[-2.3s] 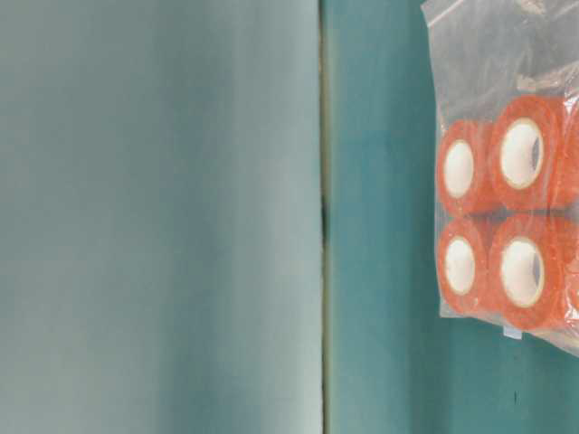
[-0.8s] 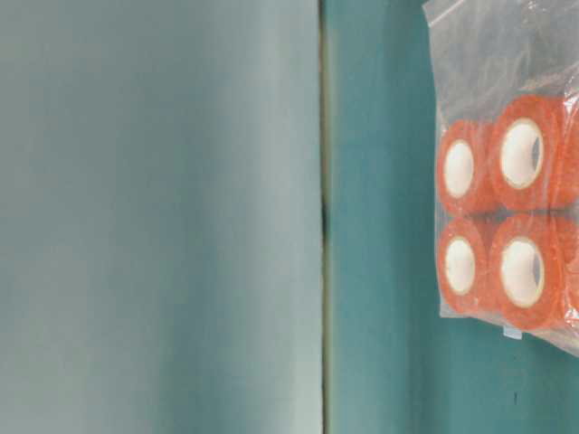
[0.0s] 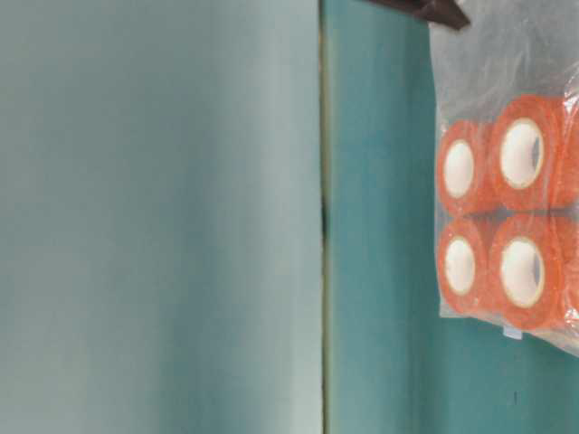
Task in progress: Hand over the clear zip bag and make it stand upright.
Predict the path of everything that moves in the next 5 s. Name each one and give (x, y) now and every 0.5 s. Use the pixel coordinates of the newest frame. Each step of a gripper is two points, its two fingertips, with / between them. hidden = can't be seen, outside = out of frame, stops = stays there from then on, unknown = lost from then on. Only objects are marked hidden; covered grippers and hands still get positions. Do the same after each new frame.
clear zip bag of red tape rolls: (514, 170) (514, 173) (514, 174) (509, 166) (495, 157) (465, 145) (390, 123) (355, 107) (328, 128) (313, 143) (305, 153)
left gripper: (465, 26)/(493, 9) (463, 71)/(482, 59) (464, 77)/(472, 72) (480, 59)/(482, 57) (451, 58)/(452, 56) (395, 66)/(397, 64) (294, 94)/(294, 91) (245, 117)/(245, 114) (222, 139)/(221, 138) (210, 151)/(208, 151) (211, 158)/(209, 158)

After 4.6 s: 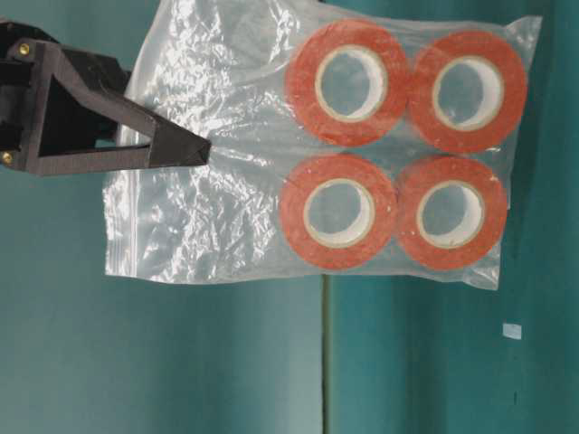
clear zip bag of red tape rolls: (311, 145) (303, 156) (311, 177) (322, 182) (327, 183) (328, 183) (329, 183) (330, 183) (330, 182) stops
left gripper: (208, 153)/(206, 153) (212, 159)/(210, 159) (227, 180)/(224, 180) (241, 184)/(239, 184) (249, 183)/(246, 183) (252, 183)/(249, 183) (253, 183)/(251, 183) (254, 183)/(251, 183) (255, 182)/(252, 182) (259, 179)/(256, 179) (261, 178)/(259, 178)
right gripper: outside outside outside outside outside outside outside outside (231, 390)/(226, 389) (336, 383)/(320, 364) (416, 296)/(396, 291)

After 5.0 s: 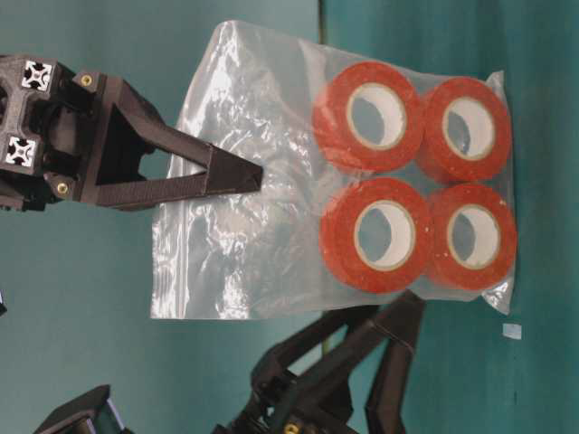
left gripper: (261, 178)/(259, 178) (257, 185)/(254, 185) (258, 184)/(255, 184) (258, 184)/(255, 184) (261, 181)/(258, 181) (260, 180)/(257, 185) (247, 184)/(240, 186) (202, 141)/(203, 143) (151, 97)/(156, 97) (112, 50)/(117, 52) (133, 28)/(138, 28)
right gripper: (416, 296)/(396, 291) (464, 264)/(427, 265) (456, 218)/(422, 233) (445, 209)/(422, 223) (438, 203)/(422, 216) stops

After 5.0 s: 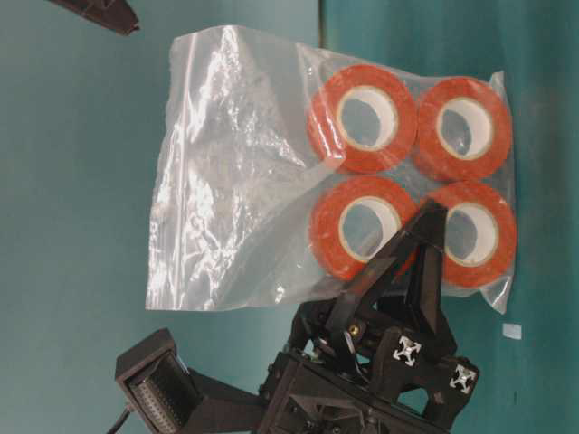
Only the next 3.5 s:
left gripper: (133, 28)/(138, 28) (138, 23)/(143, 23) (142, 18)/(148, 18) (146, 13)/(151, 13) (148, 10)/(154, 10) (150, 9)/(156, 9) (154, 8)/(160, 8) (157, 8)/(163, 7)

